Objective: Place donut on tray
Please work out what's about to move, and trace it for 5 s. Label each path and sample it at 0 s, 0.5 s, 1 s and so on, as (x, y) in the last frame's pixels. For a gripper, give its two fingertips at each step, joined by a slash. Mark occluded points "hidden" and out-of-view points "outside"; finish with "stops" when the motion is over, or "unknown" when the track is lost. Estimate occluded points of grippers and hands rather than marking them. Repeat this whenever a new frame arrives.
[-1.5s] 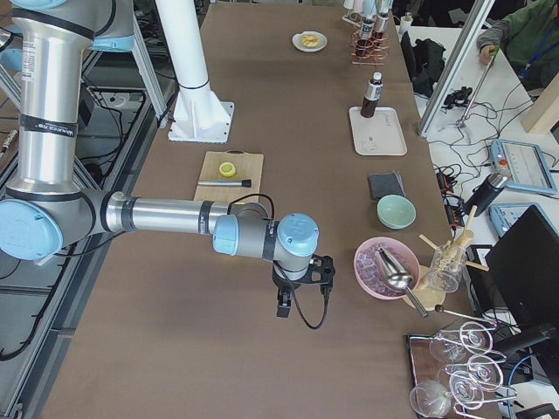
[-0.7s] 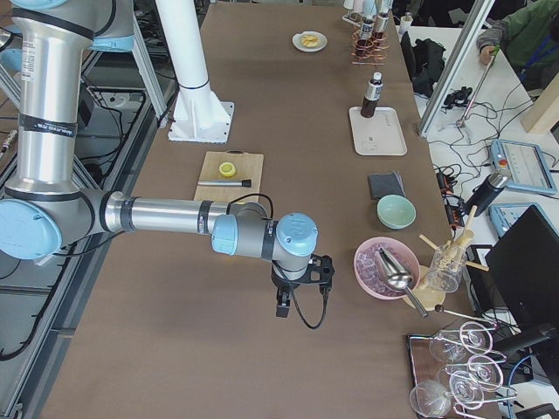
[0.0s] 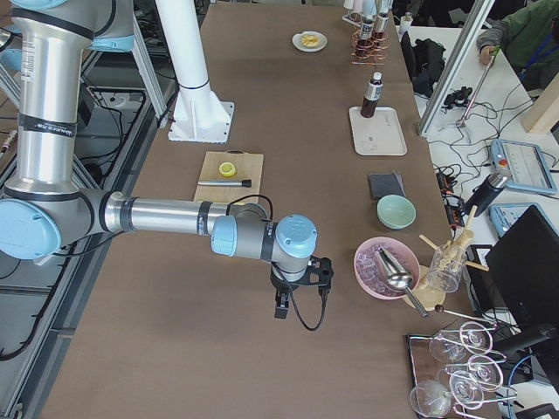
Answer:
robot's left gripper: outside/(304, 4) (305, 3)/(303, 7) (316, 2)/(314, 6) (321, 4)/(319, 8) (320, 15)/(317, 20) (316, 24)/(313, 31) (313, 29)/(311, 33) (312, 31)/(310, 34) stops
robot's right gripper: (283, 280)/(280, 311) (281, 281)/(277, 312) (281, 280)/(277, 311) (282, 268)/(277, 298) stops

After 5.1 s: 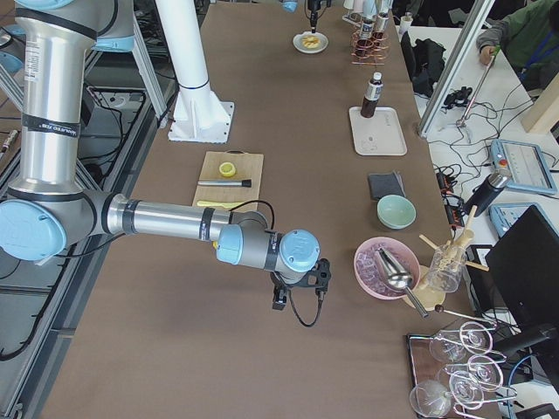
white round plate: (310, 42) (316, 44) (321, 46) (316, 63) (308, 85) (302, 98) (295, 110) (289, 121) stops
yellow glazed donut: (310, 41) (315, 43) (320, 45) (315, 61) (307, 81) hidden hidden hidden hidden hidden hidden
robot's left gripper: (313, 34)/(313, 34) (318, 32)/(318, 33) (321, 37)/(321, 37) (317, 57)/(317, 57) (305, 75)/(305, 75) (291, 92)/(291, 92) (284, 104)/(284, 104) (282, 110)/(282, 111) stops
robot's right gripper: (281, 269)/(277, 299) (284, 266)/(280, 296) (295, 253)/(296, 283) (305, 235)/(311, 262) (306, 209)/(313, 235) (309, 189)/(312, 212) (310, 150)/(309, 170) (299, 131)/(294, 149) (289, 134)/(285, 148) (286, 137)/(284, 145) (285, 139)/(285, 140)

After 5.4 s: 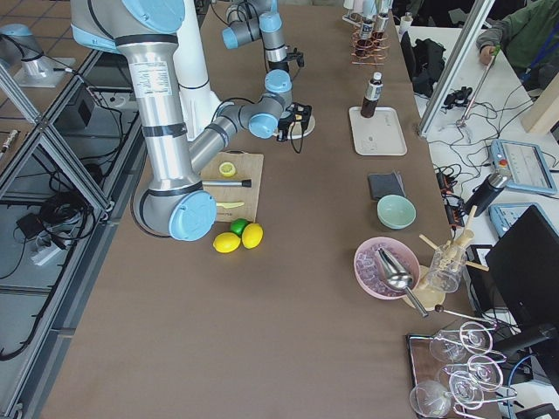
white round plate: (293, 124) (294, 125) (296, 125) (304, 128) (330, 135) (350, 136) (367, 133) (382, 131) stops
yellow glazed donut: hidden hidden hidden hidden (330, 122) (342, 121) (363, 118) (380, 116) stops
robot's left gripper: (284, 103)/(284, 104) (291, 83)/(291, 90) (296, 74)/(296, 82) (298, 67)/(297, 75) (307, 53)/(305, 62) (313, 41)/(309, 49) (312, 38)/(308, 46) (312, 38)/(308, 46) (312, 38)/(309, 46) (312, 37)/(308, 45) (320, 17)/(315, 25)
robot's right gripper: (285, 139)/(285, 140) (286, 139)/(286, 140) (286, 140)/(286, 140) (291, 140)/(290, 141) (314, 145)/(313, 145) (338, 142)/(337, 143) (358, 134)/(357, 135) (364, 130)/(361, 131) (368, 116)/(354, 127) (359, 122)/(342, 135) (339, 168)/(327, 187)

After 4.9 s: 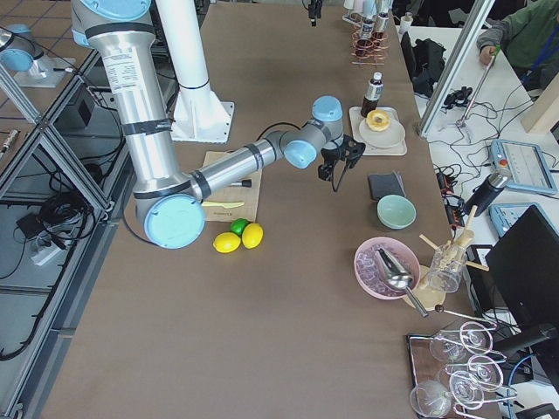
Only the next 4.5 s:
robot's left gripper: (319, 20)/(313, 28) outside/(321, 5) outside outside outside stops
robot's right gripper: (341, 161)/(329, 179) (315, 235)/(310, 259) (289, 285)/(287, 317) (283, 289)/(281, 322) (282, 287)/(279, 319) (281, 287)/(278, 320) (280, 289)/(277, 322) stops

